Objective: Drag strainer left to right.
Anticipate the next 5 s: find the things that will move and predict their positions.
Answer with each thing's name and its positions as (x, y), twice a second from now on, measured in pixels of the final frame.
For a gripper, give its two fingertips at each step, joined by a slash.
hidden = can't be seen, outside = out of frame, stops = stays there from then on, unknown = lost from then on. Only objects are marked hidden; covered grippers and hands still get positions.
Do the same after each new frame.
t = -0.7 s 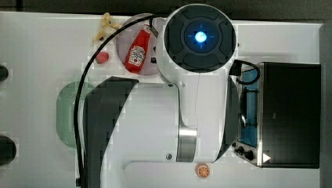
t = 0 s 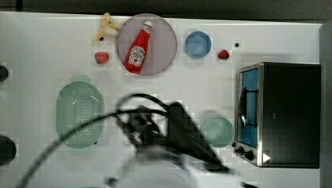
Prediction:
green oval strainer: (80, 115) (80, 115) (80, 115) (80, 115) (80, 115) (82, 115) (84, 114) (99, 117) (116, 115) (132, 113) (147, 113)
gripper: (173, 154)/(147, 118) (81, 127)/(63, 99) (61, 143)/(55, 118) (61, 127)/(58, 103) (89, 125)/(90, 104) (94, 124)/(94, 103) (95, 122)/(95, 101) (115, 130)/(116, 109) (131, 122)/(132, 101) (148, 119)/(149, 98) (165, 119)/(165, 98)

